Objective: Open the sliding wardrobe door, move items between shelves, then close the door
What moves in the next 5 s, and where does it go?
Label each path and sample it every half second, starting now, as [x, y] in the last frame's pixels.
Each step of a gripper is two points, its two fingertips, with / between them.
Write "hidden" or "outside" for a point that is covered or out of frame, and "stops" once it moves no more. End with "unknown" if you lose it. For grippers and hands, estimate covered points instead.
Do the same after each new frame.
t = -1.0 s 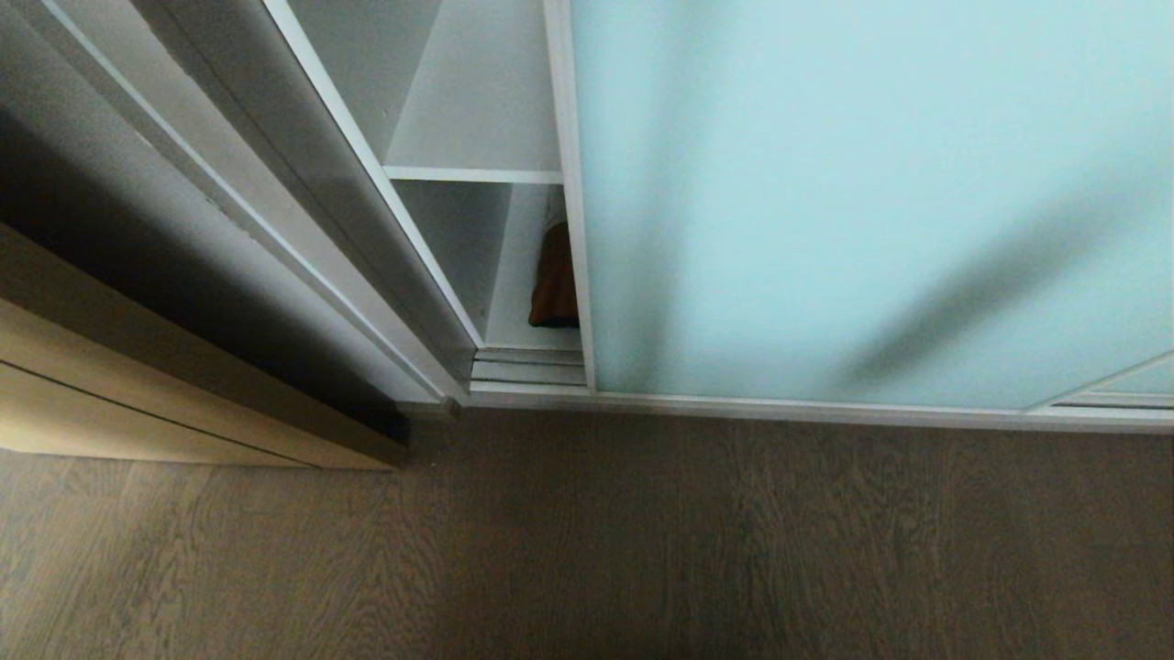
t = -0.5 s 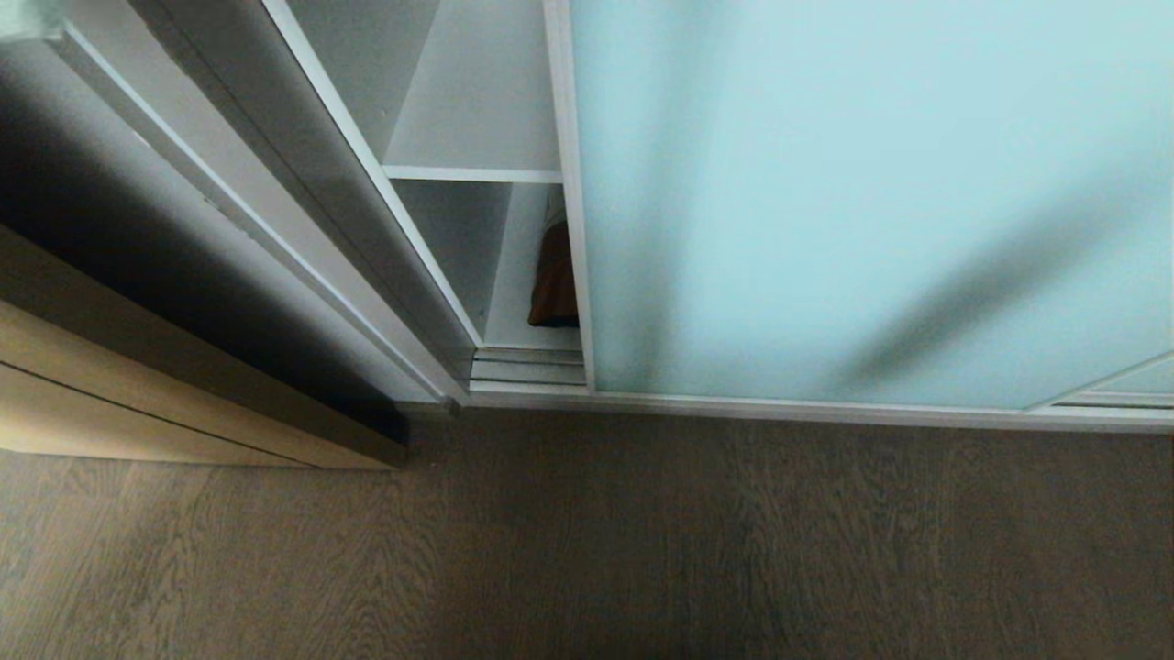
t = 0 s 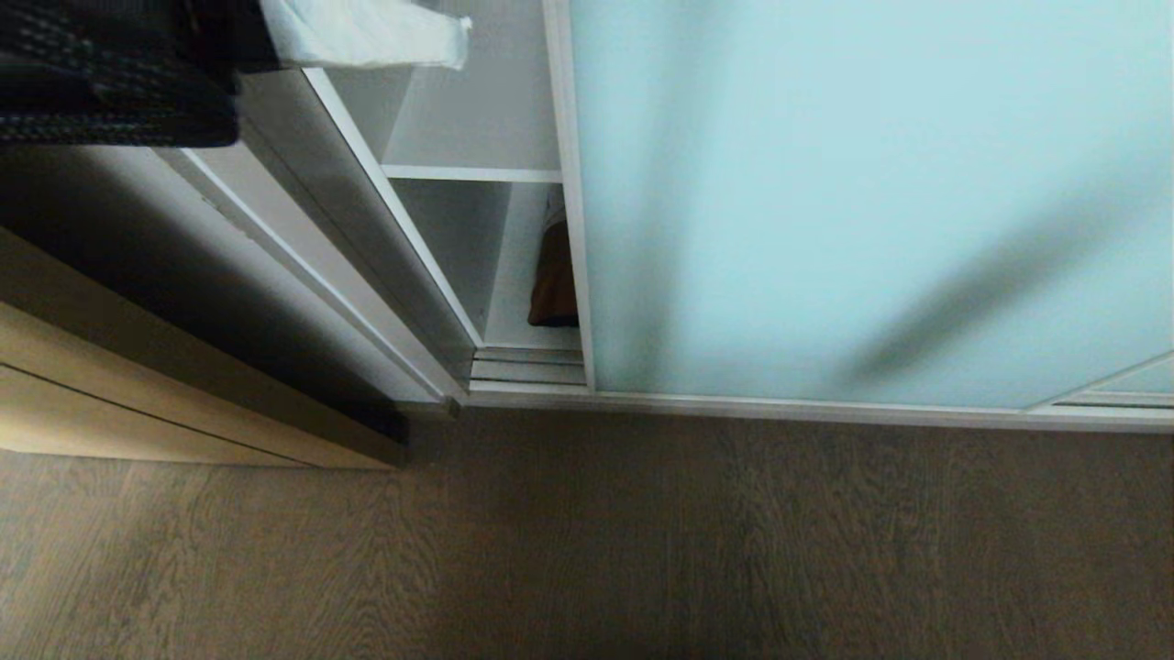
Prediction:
light blue sliding wardrobe door: [866, 196] [866, 196] [866, 196] [865, 196] [859, 196] [837, 193] [792, 188] [751, 183] [735, 181] [726, 180] [725, 180]
robot's left gripper: [454, 51]/[455, 51] [564, 64]/[566, 64] [629, 74]/[632, 74] [631, 83]/[633, 83] [587, 61]/[590, 61] [485, 51]/[487, 51] [383, 11]/[385, 10] [282, 9]/[284, 8] [212, 9]/[214, 8] [143, 139]/[146, 139] outside

